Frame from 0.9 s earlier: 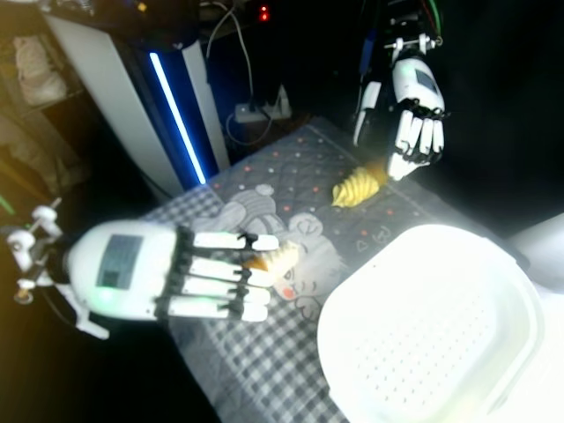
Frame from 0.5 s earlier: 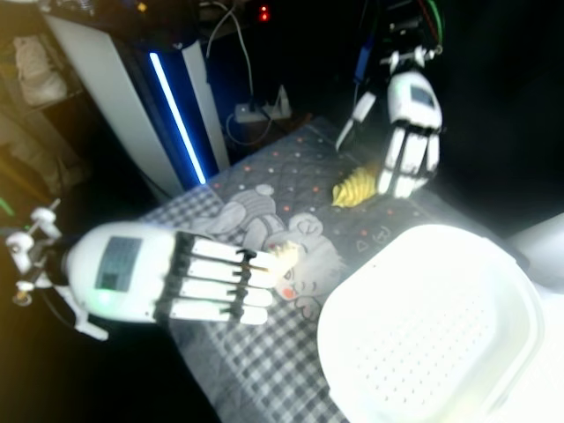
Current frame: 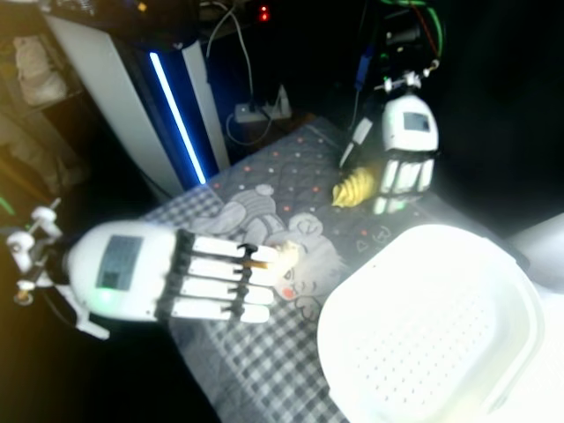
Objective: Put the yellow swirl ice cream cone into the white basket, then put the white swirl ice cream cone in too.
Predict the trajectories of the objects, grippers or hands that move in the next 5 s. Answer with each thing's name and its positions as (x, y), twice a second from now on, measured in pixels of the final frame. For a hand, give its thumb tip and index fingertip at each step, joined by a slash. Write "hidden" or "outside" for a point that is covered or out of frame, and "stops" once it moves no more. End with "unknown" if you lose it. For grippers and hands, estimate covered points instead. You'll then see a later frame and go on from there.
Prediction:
yellow swirl ice cream cone: (363, 182) (371, 185) (424, 232) (436, 254) (454, 273) (471, 289) (475, 293) stops
white swirl ice cream cone: (263, 266) (263, 266) (263, 266) (261, 274) (261, 278) (261, 278) (259, 275) (255, 269) (327, 281) (376, 351) (401, 387)
left robot hand: (159, 315)/(278, 256) (157, 317)/(276, 259) (180, 317)/(290, 259) (194, 306)/(306, 229) (200, 295)/(312, 207) (209, 298)/(314, 221) (219, 301)/(309, 245) (226, 300)/(297, 266) (250, 342)/(408, 278) (294, 370)/(424, 318) (275, 339)/(466, 215)
right robot hand: (340, 168)/(377, 213) (352, 174)/(386, 211) (390, 227)/(442, 262) (397, 246)/(456, 293) (375, 205)/(450, 252) (355, 158)/(427, 192) (348, 147)/(410, 176) (346, 148)/(405, 181) (338, 152)/(394, 184) (336, 149)/(388, 177) (344, 133)/(404, 148)

